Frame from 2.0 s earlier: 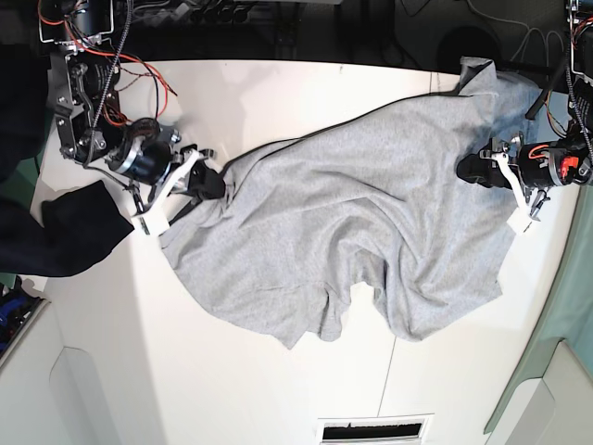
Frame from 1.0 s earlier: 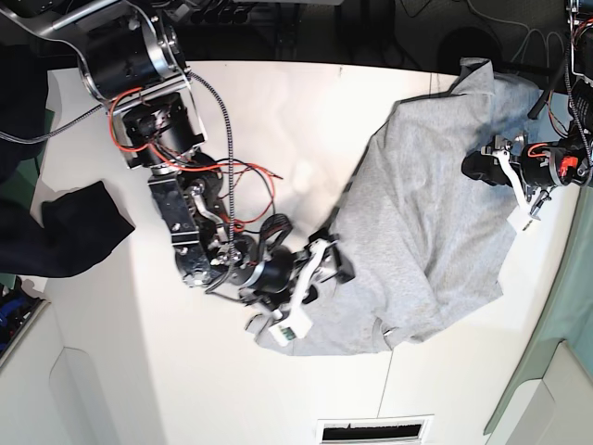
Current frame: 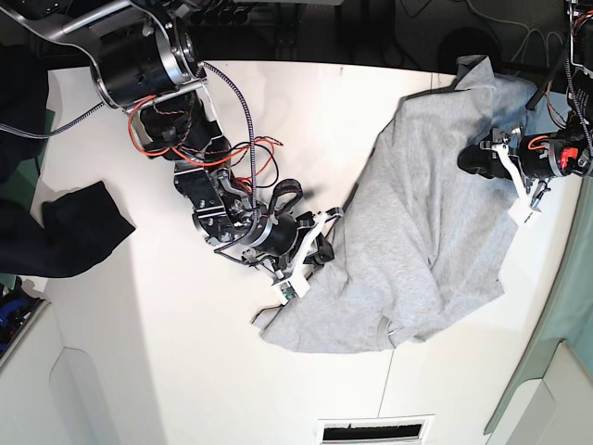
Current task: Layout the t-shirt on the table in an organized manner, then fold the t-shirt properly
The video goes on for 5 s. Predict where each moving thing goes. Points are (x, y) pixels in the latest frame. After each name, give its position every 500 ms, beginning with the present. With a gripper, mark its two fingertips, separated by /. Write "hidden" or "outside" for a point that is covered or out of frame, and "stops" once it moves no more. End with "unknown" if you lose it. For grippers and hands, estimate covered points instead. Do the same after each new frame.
grey t-shirt: (415, 227) (412, 213) (394, 204) (387, 206) (380, 209) (377, 206) (356, 197) (324, 183) (324, 181) (323, 181) (330, 173)
robot's left gripper: (470, 168)/(454, 162) (471, 167)/(455, 160) (471, 169)/(455, 162) (471, 170)/(455, 163) (471, 170)/(455, 163) (471, 171)/(455, 164) (473, 171)/(456, 164) (473, 172)/(456, 165) (481, 238)/(467, 232) (418, 260)/(412, 258) (484, 260)/(478, 260)
robot's right gripper: (336, 267)/(334, 268) (322, 305)/(321, 306) (270, 290)/(268, 291) (269, 240)/(265, 242) (274, 227)/(259, 232) (263, 242)/(262, 242) (181, 226)/(181, 227) (114, 117)/(97, 119) (96, 239)/(91, 239) (185, 200)/(185, 200) (131, 156)/(131, 156)

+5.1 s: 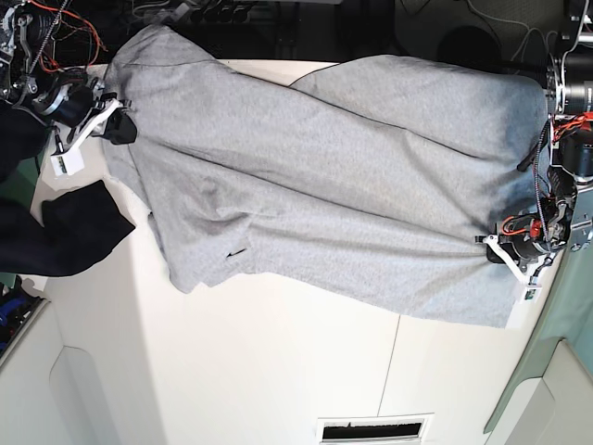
grey t-shirt: (332, 172) (332, 172) (332, 172) (331, 173) (325, 182) (319, 191) (315, 197) (315, 197) (314, 214) stops
robot's left gripper: (490, 258)/(484, 257) (459, 280)/(454, 279) (451, 267)/(446, 265) (449, 253)/(444, 252) (447, 249)/(442, 247) (452, 239)/(447, 237) (477, 250)/(471, 249) (460, 211)/(455, 210) (446, 252)/(440, 250) (449, 258)/(444, 257) (447, 198)/(442, 196)
robot's right gripper: (132, 145)/(132, 145) (127, 227)/(127, 227) (152, 253)/(136, 254) (180, 248)/(179, 249) (170, 378)/(148, 387) (186, 298)/(154, 303) (190, 239)/(190, 239) (184, 218)/(184, 218) (168, 253)/(167, 253) (133, 279)/(133, 279) (77, 213)/(77, 213)

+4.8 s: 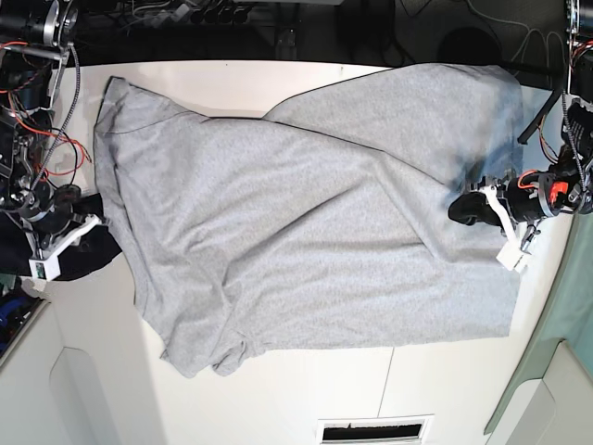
grey t-shirt: (313, 218) (309, 218) (309, 218) (309, 218) (311, 222) (295, 238) (285, 237) stops
dark navy garment: (41, 207) (18, 191) (10, 184) stops
robot's left gripper: (449, 217)/(444, 215) (445, 203)/(440, 201) (448, 200)/(443, 198) (494, 174)/(490, 173) (485, 163)/(482, 163) (475, 217)/(472, 217) (508, 216)/(502, 217) (477, 140)/(463, 136) (508, 135)/(495, 134) (506, 120)/(490, 118) (486, 119)/(470, 117)
robot's right gripper: (94, 254)/(94, 254) (14, 184)/(14, 184) outside (82, 224)/(82, 224) (166, 223)/(166, 223) (122, 226)/(122, 226) (55, 251)/(55, 251) (56, 142)/(56, 141) (68, 120)/(58, 117) (90, 119)/(79, 116) (129, 111)/(118, 110)

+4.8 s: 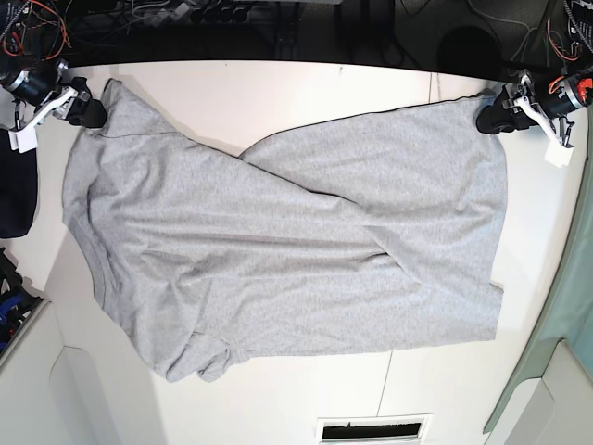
grey t-shirt: (283, 236) (283, 236) (283, 236) (283, 235) (279, 227) (278, 233) (280, 246) (283, 258) stops
robot's left gripper: (486, 120)/(471, 118) (489, 113)/(474, 111) (490, 112)/(475, 110) (489, 115)/(477, 114) (506, 133)/(505, 133) (526, 148)/(525, 148) (533, 187)/(532, 187) (518, 199)/(517, 199) (518, 198)/(505, 194) (522, 191)/(510, 190) (507, 168)/(487, 169)
robot's right gripper: (110, 117)/(98, 114) (125, 108)/(113, 107) (104, 97)/(92, 97) (128, 98)/(119, 97) (108, 96)/(107, 96) (75, 113)/(74, 113) (64, 186)/(63, 186) (86, 238)/(85, 238) (107, 238)/(85, 235) (74, 205)/(52, 196) (80, 177)/(59, 166)

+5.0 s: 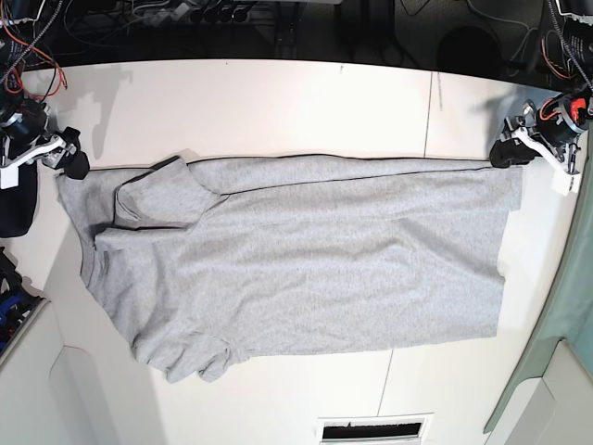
grey t-shirt: (283, 259) (283, 256) (283, 253) (281, 233) (278, 204) stops
robot's left gripper: (507, 168)/(487, 169) (505, 187)/(486, 192) (489, 197)/(487, 198) (505, 170)/(503, 170) (508, 137)/(506, 137) (535, 144)/(519, 142) (517, 169)/(501, 165) (515, 199)/(492, 189) (524, 260)/(503, 262) (517, 262)/(495, 268) (483, 263)/(463, 269)
robot's right gripper: (80, 177)/(59, 166) (100, 194)/(82, 181) (120, 206)/(118, 205) (96, 169)/(95, 168) (93, 133)/(91, 132) (60, 146)/(46, 140) (32, 250)/(15, 243) (78, 287)/(61, 278) (103, 267)/(85, 260) (105, 266)/(87, 259) (105, 274)/(87, 267)

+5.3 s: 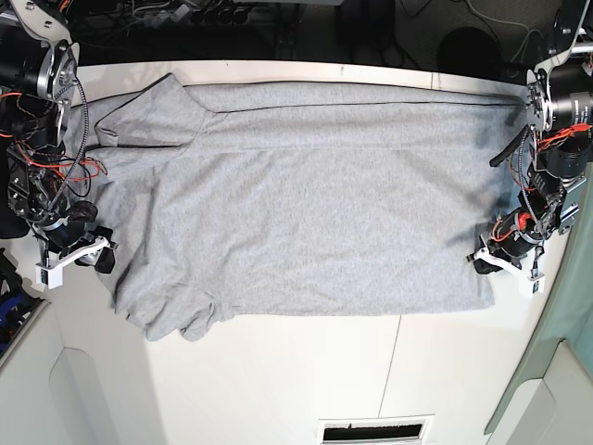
grey t-shirt: (278, 200) (278, 200) (278, 200) (278, 201) (281, 200) (285, 192) (285, 190) (285, 189) (285, 190) (284, 192) (285, 185)
robot's left gripper: (466, 264)/(465, 265) (460, 273)/(458, 274) (462, 266)/(460, 266) (461, 266)/(460, 266) (474, 275)/(473, 276) (496, 255)/(495, 256) (490, 240)/(489, 240) (491, 235)/(490, 235) (488, 233)/(487, 233) (503, 248)/(502, 248) (507, 251)/(506, 251)
robot's right gripper: (108, 275)/(90, 268) (74, 274)/(74, 274) (79, 272)/(56, 262) (116, 274)/(93, 266) (98, 298)/(96, 297) (69, 254)/(67, 254) (75, 264)/(52, 260) (119, 320)/(93, 314) (155, 288)/(147, 288) (148, 329)/(145, 329) (131, 318)/(128, 319)

